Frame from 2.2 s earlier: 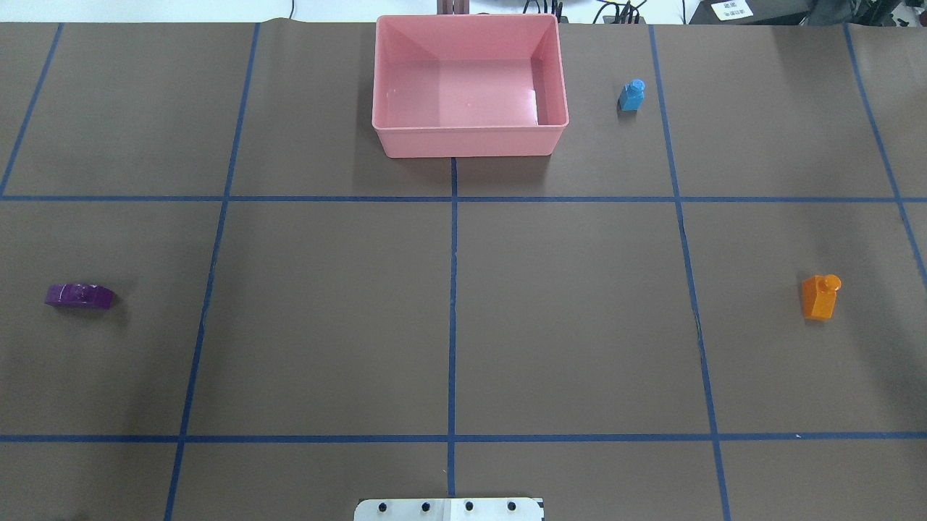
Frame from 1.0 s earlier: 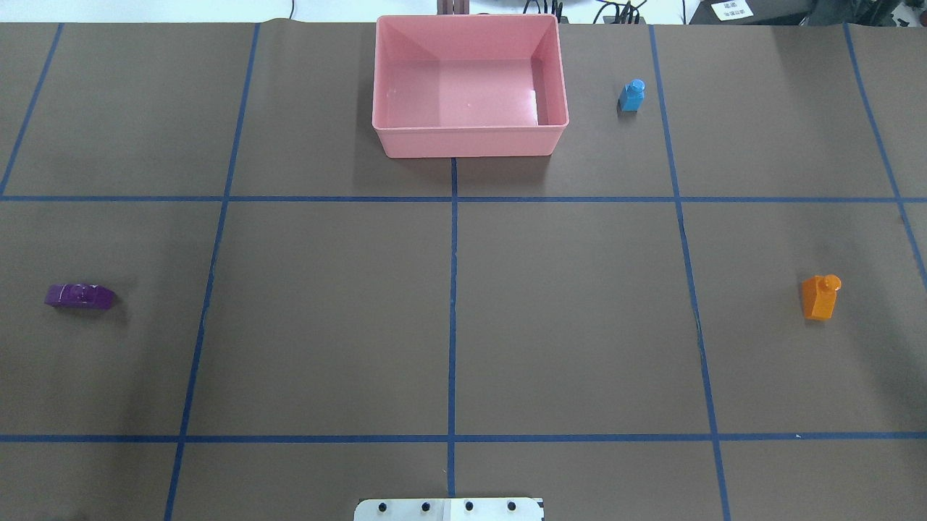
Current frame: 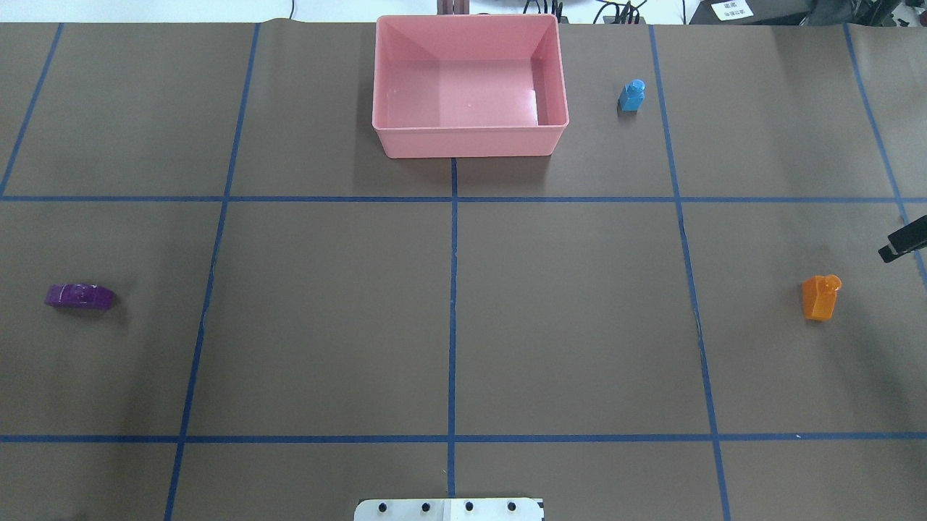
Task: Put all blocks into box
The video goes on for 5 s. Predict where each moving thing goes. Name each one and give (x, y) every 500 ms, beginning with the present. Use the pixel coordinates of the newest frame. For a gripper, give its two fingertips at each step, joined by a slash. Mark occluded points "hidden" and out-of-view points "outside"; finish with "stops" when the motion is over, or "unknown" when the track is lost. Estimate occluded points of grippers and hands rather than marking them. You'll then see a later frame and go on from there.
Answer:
orange block: (820, 297) (820, 297) (820, 297) (817, 282) (813, 265) (713, 153) (579, 84) (538, 95) (496, 105) (488, 107) (488, 107)
robot's left gripper: outside outside outside outside outside outside outside outside/(42, 229) (12, 268)/(66, 238) (33, 278)/(84, 244) (46, 309)/(94, 271)
robot's right gripper: (886, 258)/outside (817, 268)/(866, 264) (796, 286)/(844, 282) (796, 291)/(825, 289) (796, 264)/(815, 264) (693, 142)/(715, 146) (569, 76)/(589, 82) (511, 61)/(528, 69) (493, 51)/(536, 72) (539, 28)/(586, 53) (616, 11)/(664, 38)

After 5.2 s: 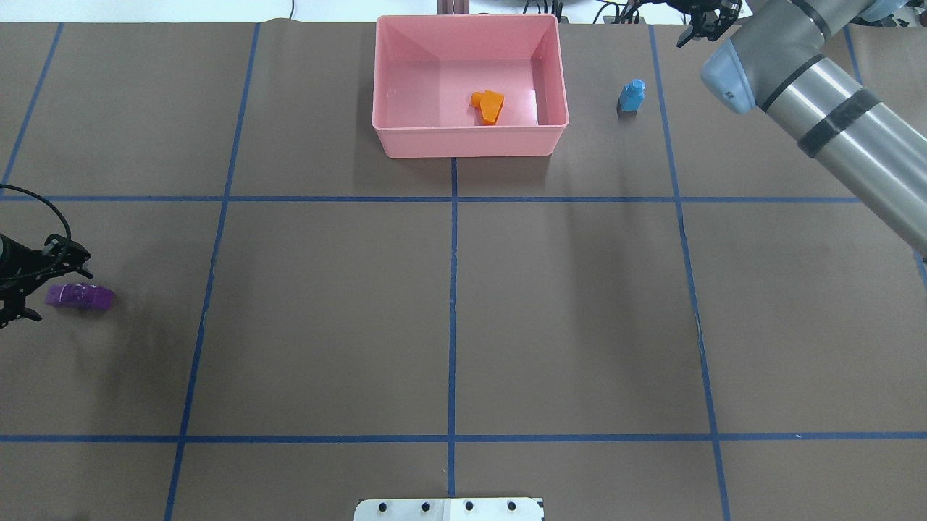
purple block: (80, 297) (83, 297) (91, 295) (143, 247) (233, 157) (321, 79) (381, 36) (422, 25) (430, 78) (432, 110) (432, 111)
small blue block: (632, 95) (632, 95) (632, 95) (632, 95) (632, 95) (632, 95) (632, 95) (632, 95) (627, 81) (592, 31) (528, 22)
robot's left gripper: (41, 314)/(89, 276) (54, 320)/(100, 281) (86, 309)/(108, 290) (139, 266)/(155, 251) (232, 179)/(247, 163) (339, 77)/(355, 60) (402, 31)/(417, 14) (413, 39)/(426, 24) (418, 64)/(442, 38) (393, 51)/(435, 10) (291, 76)/(335, 35)
robot's right gripper: (629, 16)/(676, 42) (674, 9)/(723, 31) (700, 19)/(749, 40) (678, 59)/(726, 75) (641, 93)/(688, 104) (622, 87)/(668, 95) (614, 93)/(659, 103) (609, 96)/(651, 103) (614, 94)/(631, 97) (583, 32)/(601, 36) (515, 24)/(534, 31)

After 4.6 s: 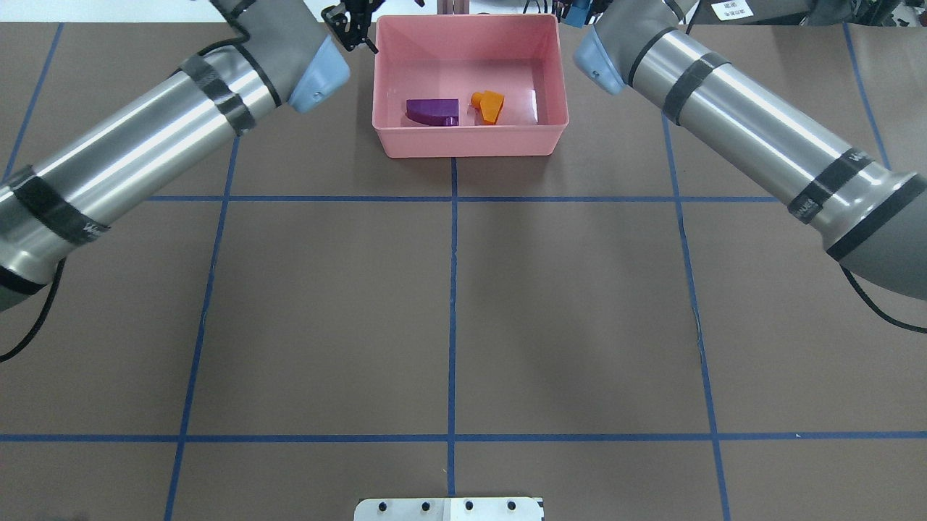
small blue block: (577, 12) (520, 29) (510, 61) stops
robot's left gripper: (374, 50)/(416, 8) (257, 96)/(303, 57) (112, 204)/(164, 181) outside/(33, 307) outside/(20, 388) (14, 393)/(44, 438) (13, 411)/(40, 460) (4, 455)/(18, 514) (13, 503)/outside outside outside
robot's right gripper: (565, 18)/(583, 23) (502, 34)/(522, 41) (474, 32)/(524, 51) (567, 60)/(622, 81) (751, 139)/(807, 151) outside outside outside outside outside outside

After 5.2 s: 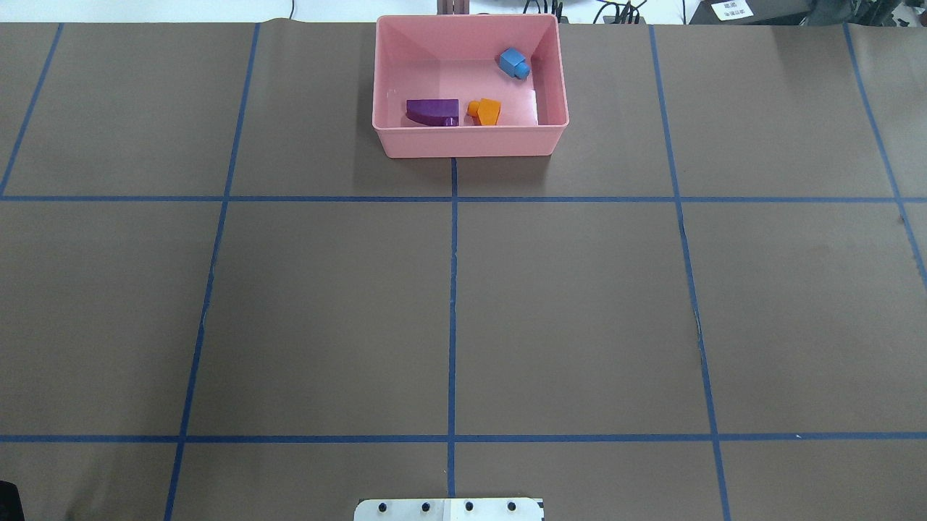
long blue block: hidden (74, 517) (104, 489) (190, 395) (308, 253) (412, 135) (428, 68) (416, 67) (420, 82) stops
green block: hidden hidden hidden hidden hidden hidden hidden (795, 116) (618, 72) (580, 85) (542, 98)
robot's left gripper: outside outside (103, 493)/(110, 513) (194, 388)/(204, 405) (309, 242)/(325, 250) (408, 127)/(429, 126) (418, 45)/(437, 39) (389, 32)/(423, 20) (347, 48)/(396, 30) (273, 101)/(319, 84) (212, 116)/(258, 104)
robot's right gripper: outside outside outside outside outside outside outside (770, 95)/(791, 101) (595, 65)/(614, 71) (509, 69)/(527, 77) (493, 46)/(535, 70)

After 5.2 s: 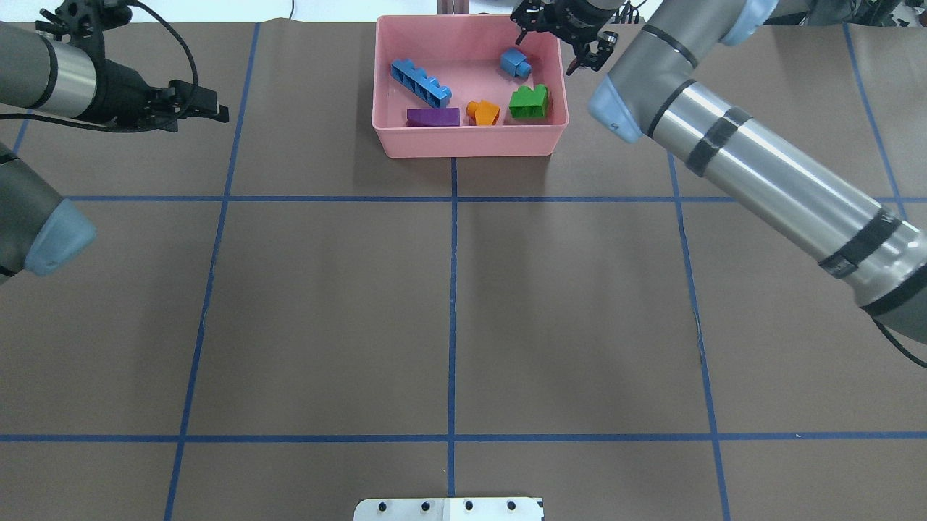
robot's left gripper: (180, 125)/(227, 116) (86, 139)/(140, 144) outside/(43, 182) outside outside outside outside outside outside outside outside
robot's right gripper: (523, 44)/(569, 71) (721, 68)/(766, 90) (898, 154)/outside outside outside outside outside outside outside outside outside

